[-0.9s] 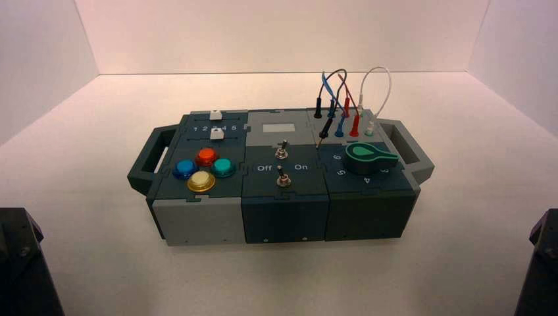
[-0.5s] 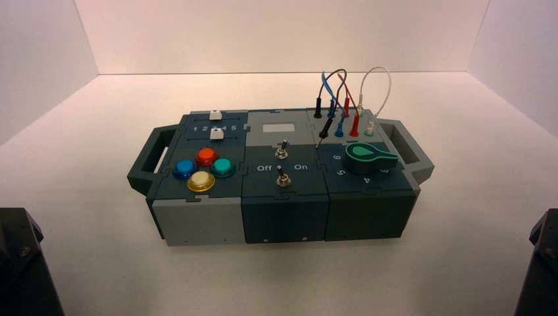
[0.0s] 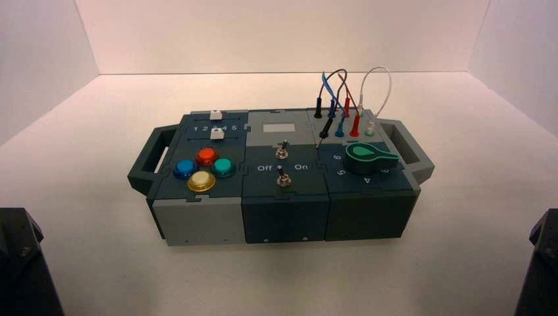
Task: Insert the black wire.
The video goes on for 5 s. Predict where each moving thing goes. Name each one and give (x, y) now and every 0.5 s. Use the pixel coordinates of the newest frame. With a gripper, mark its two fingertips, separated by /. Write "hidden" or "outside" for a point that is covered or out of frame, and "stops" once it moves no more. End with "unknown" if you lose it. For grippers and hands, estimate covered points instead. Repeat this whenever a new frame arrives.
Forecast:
robot's left gripper: outside outside (127, 41)/(127, 41) (140, 63)/(141, 63) (178, 64)/(178, 64) (206, 83)/(206, 83) (206, 82)/(206, 82) (204, 84)/(204, 84) (201, 87)/(201, 87) (203, 83)/(203, 83) (203, 82)/(203, 82)
robot's right gripper: outside outside (451, 42)/(451, 42) (408, 65)/(408, 66) (332, 104)/(375, 118) (323, 108)/(366, 123) (314, 116)/(356, 129) (309, 120)/(350, 132) (307, 121)/(342, 130) (313, 124)/(337, 131) (322, 126)/(334, 128)

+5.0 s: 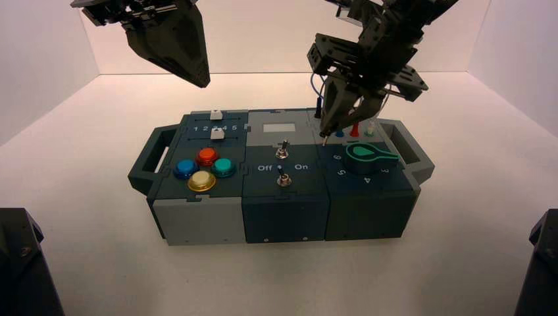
black wire with plugs: (334, 107) (332, 98) (330, 96) (330, 97) (329, 99) (329, 101) (329, 102) (329, 103) (328, 105) stops
robot's right gripper: (322, 126)/(334, 128) (320, 111)/(332, 113) (318, 104)/(329, 106) (320, 106)/(331, 106) (321, 111)/(331, 110) (320, 115)/(330, 114) (319, 118)/(329, 117) (317, 121)/(327, 120) (317, 126)/(328, 125) (311, 132)/(321, 131) (305, 130)/(325, 127)

